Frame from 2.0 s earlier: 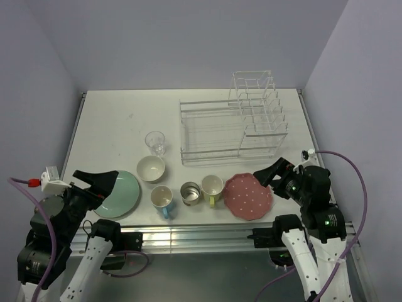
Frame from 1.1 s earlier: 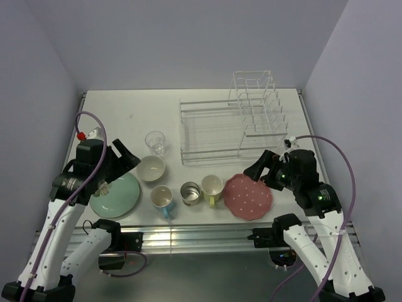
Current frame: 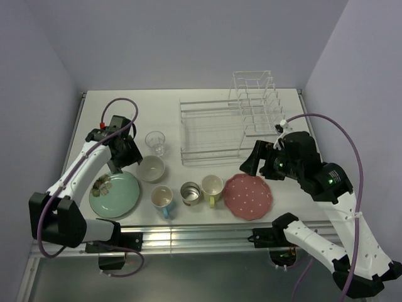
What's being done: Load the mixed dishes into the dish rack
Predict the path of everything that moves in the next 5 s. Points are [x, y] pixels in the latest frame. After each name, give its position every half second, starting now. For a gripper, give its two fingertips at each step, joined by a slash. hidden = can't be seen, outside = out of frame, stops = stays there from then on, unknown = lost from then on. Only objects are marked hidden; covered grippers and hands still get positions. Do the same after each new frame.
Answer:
beige bowl: [151, 169] [151, 169] [151, 169] [154, 164] [151, 162] [167, 139] [177, 124] [179, 119] [180, 119] stops
robot's left gripper: [122, 172]/[138, 164] [129, 176]/[143, 170] [135, 173]/[142, 170] [141, 169]/[141, 169] [138, 167]/[138, 167] [157, 145]/[157, 144] [171, 134]/[171, 134] [171, 130]/[171, 130] [172, 129]/[172, 129] stops
robot's right gripper: [241, 167]/[259, 170] [241, 161]/[260, 164] [241, 162]/[261, 164] [242, 163]/[261, 165] [235, 154]/[255, 156] [214, 127]/[230, 130] [192, 128]/[208, 131] [186, 124]/[204, 127] [182, 120]/[199, 123] [178, 118]/[195, 122] [178, 118]/[194, 121]

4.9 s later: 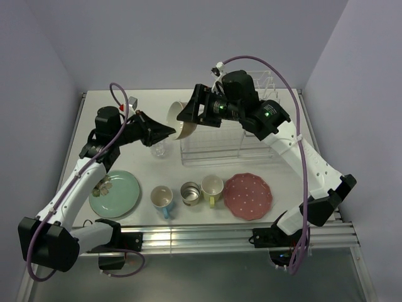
beige bowl: [182, 120] [186, 117] [188, 118] [199, 116] [206, 113] [209, 107] [203, 117] [216, 114] [232, 118] [239, 122] [240, 125]
robot's left gripper: [174, 131]/[174, 131] [179, 127]/[179, 127] [181, 128]/[183, 116] [182, 129]/[185, 113] [176, 123]/[180, 108] [158, 124]/[167, 109] [151, 134]/[161, 118] [150, 136]/[160, 121] stops
robot's right gripper: [178, 118]/[194, 121] [180, 115]/[197, 118] [182, 115]/[199, 118] [192, 113]/[209, 116] [198, 110]/[215, 113] [199, 106]/[217, 105] [196, 118]/[212, 113] [209, 120]/[223, 115] [225, 119]/[239, 114] [231, 123]/[243, 118] [234, 124]/[245, 118]

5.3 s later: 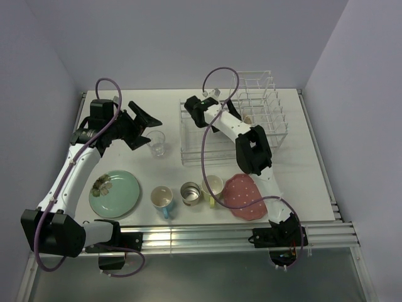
blue mug: [163, 200] [163, 200] [163, 200] [162, 198] [161, 192] [164, 163] [166, 122] [165, 103] [167, 101] stops
robot's left gripper: [150, 139]/[160, 123] [144, 148]/[157, 132] [142, 170]/[157, 160] [142, 201]/[158, 192] [152, 199]/[152, 199] [153, 161]/[153, 161] [162, 131]/[162, 130] [163, 111]/[163, 111] [166, 109]/[166, 109] [168, 109]/[168, 109] [170, 107]/[170, 107]
robot's right gripper: [229, 126]/[243, 119] [220, 130]/[236, 122] [203, 114]/[226, 110] [196, 111]/[221, 108] [206, 107]/[232, 105] [191, 115]/[213, 114] [182, 120]/[198, 124] [180, 121]/[190, 126] [174, 111]/[180, 117] [170, 113]/[174, 118] [169, 117]/[170, 119]

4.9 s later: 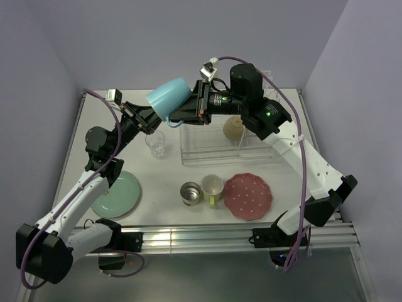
blue mug: [170, 99] [169, 107] [174, 105] [193, 103] hidden hidden hidden hidden hidden [221, 111] [221, 111]
robot's left gripper: [170, 107]/[170, 107] [173, 118]/[171, 115] [174, 130]/[169, 119] [160, 166]/[166, 152] [158, 173]/[166, 161] [160, 175]/[167, 164] [161, 175]/[168, 166] [167, 183]/[177, 173] [181, 184]/[191, 177] [195, 180]/[202, 176] [200, 178]/[206, 176]
robot's right gripper: [169, 117]/[170, 119] [169, 123]/[171, 124] [175, 121]/[177, 122] [194, 116]/[196, 116] [199, 122]/[202, 121] [206, 125]/[209, 125] [214, 124]/[216, 125] [212, 127]/[226, 130] [205, 129]/[220, 131] [204, 121]/[221, 124] [235, 109]/[253, 116]

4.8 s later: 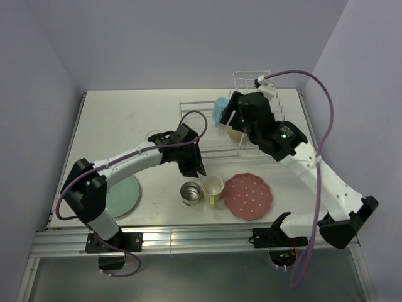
yellow mug: [212, 189] [213, 190] [213, 190] [213, 190] [213, 186] [213, 184] [212, 179] [207, 159] [197, 133] [193, 120] [192, 112]
metal cup with brown band: [190, 193] [190, 193] [190, 193] [190, 193] [191, 179] [196, 172] [200, 172] stops
robot's left gripper: [199, 176]/[205, 174] [197, 178]/[205, 177] [191, 173]/[205, 171] [195, 180]/[206, 179] [202, 181]/[205, 182] [202, 182]/[204, 182] [200, 178]/[202, 178] [192, 158]/[194, 158] [176, 126]/[177, 126] [181, 114]/[181, 114] [180, 108]/[180, 108]
robot's right gripper: [224, 112]/[241, 118] [247, 106]/[264, 114] [248, 108]/[266, 115] [248, 111]/[265, 118] [251, 112]/[268, 119] [250, 112]/[266, 119] [240, 113]/[257, 118] [219, 125]/[233, 130] [209, 134]/[214, 142] [204, 127]/[204, 137] [192, 123]/[191, 130]

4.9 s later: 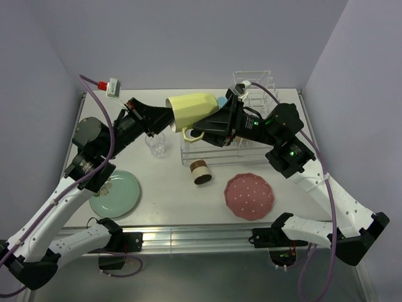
blue mug: [221, 111] [221, 111] hidden [221, 111] hidden [222, 111] [224, 110] [229, 109] [233, 109] stops
yellow mug: [192, 113] [190, 108] [182, 107] [186, 91] hidden hidden hidden hidden [217, 111] stops
robot's left gripper: [180, 109]/[180, 109] [179, 106]/[179, 106] [157, 121]/[169, 117] [147, 154]/[161, 145] [155, 166]/[168, 158] [161, 170]/[173, 163] [163, 172]/[175, 166] [169, 181]/[184, 176] [171, 184]/[189, 180] [171, 185]/[189, 183] [179, 181]/[198, 184]
robot's right gripper: [193, 124]/[191, 131] [189, 122]/[189, 125] [181, 121]/[182, 123] [185, 103]/[188, 104] [196, 110]/[199, 109] [201, 120]/[204, 120] [201, 118]/[204, 118] [215, 117]/[218, 117] [210, 120]/[223, 120] [202, 119]/[218, 119] [221, 82]/[240, 87]

